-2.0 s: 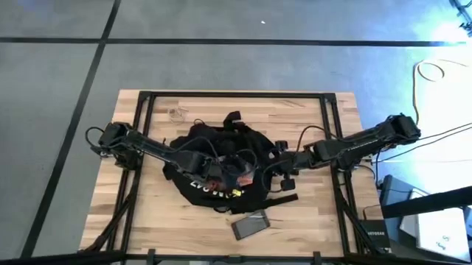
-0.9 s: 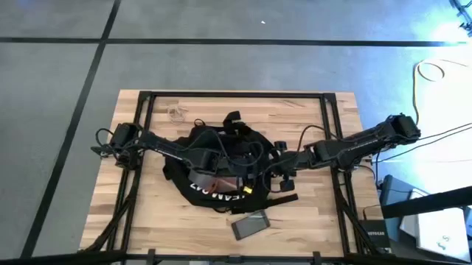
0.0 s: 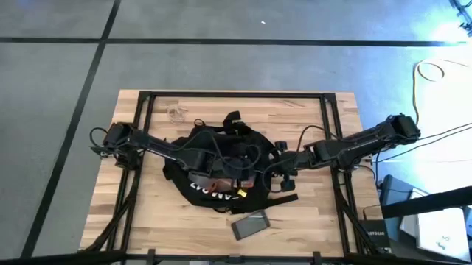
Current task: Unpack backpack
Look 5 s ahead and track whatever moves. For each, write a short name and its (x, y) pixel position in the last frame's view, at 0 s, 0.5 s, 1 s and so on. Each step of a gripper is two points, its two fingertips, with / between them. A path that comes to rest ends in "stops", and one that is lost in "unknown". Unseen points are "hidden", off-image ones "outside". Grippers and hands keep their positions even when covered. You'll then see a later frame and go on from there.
black backpack: (221, 168) (221, 168) (221, 168) (222, 167) (228, 162) (233, 160) (238, 159) (240, 158) (241, 158) (242, 158) (248, 156)
left gripper: (240, 179)/(243, 170) (236, 179)/(239, 172) (236, 177)/(237, 172) (234, 175)/(236, 172) (232, 169)/(234, 166) (229, 166)/(230, 163) (225, 162)/(226, 159) (218, 160)/(219, 157) (210, 159)/(210, 156) (209, 154)/(208, 151) (213, 149)/(213, 146)
right gripper: (263, 169)/(264, 172) (263, 169)/(264, 172) (263, 169)/(264, 172) (266, 167)/(267, 170) (276, 162)/(277, 164) (282, 159)/(282, 162) (287, 157)/(288, 160) (289, 157)/(290, 160) (289, 157)/(290, 160) (289, 157)/(290, 160) (296, 156)/(296, 159)

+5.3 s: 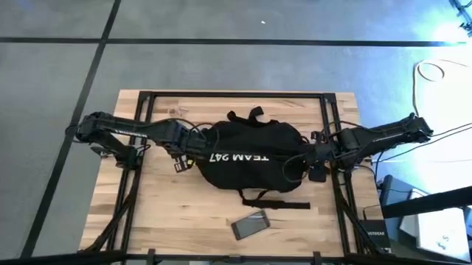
black backpack: (252, 156) (256, 159) (260, 162) (263, 164) (259, 162) (243, 158) (238, 158) stops
left gripper: (216, 147)/(215, 144) (218, 147)/(217, 144) (219, 148)/(219, 145) (221, 150)/(221, 147) (223, 157)/(223, 154) (215, 175)/(216, 172) (216, 177)/(218, 174) (220, 171)/(221, 167) stops
right gripper: (300, 157)/(300, 160) (305, 158)/(305, 161) (310, 160)/(310, 163) (311, 161)/(311, 164) (305, 152)/(304, 158) (288, 132)/(282, 147) (277, 134)/(272, 153) (256, 169)/(261, 186) (248, 189)/(255, 204) (246, 198)/(253, 210) (246, 197)/(251, 206)

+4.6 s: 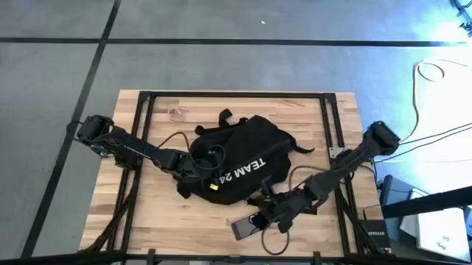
black backpack: (238, 159) (237, 158) (237, 157) (236, 154) (240, 149) (252, 141) (262, 125) (260, 136) (260, 144) stops
left gripper: (220, 169)/(221, 165) (219, 171)/(220, 163) (218, 174)/(219, 162) (219, 176)/(218, 162) (222, 179)/(218, 165) (221, 180)/(220, 167) (222, 179)/(221, 166) (223, 175)/(222, 163) (227, 170)/(224, 158) (221, 160)/(216, 150) (227, 196)/(228, 185)
right gripper: (246, 199)/(253, 211) (245, 197)/(250, 205) (245, 194)/(248, 199) (249, 178)/(250, 181) (258, 147)/(258, 150) (268, 129)/(268, 132) (278, 110)/(278, 113) (265, 129)/(264, 132) (254, 144)/(254, 146) (257, 139)/(252, 147) (259, 137)/(251, 148)

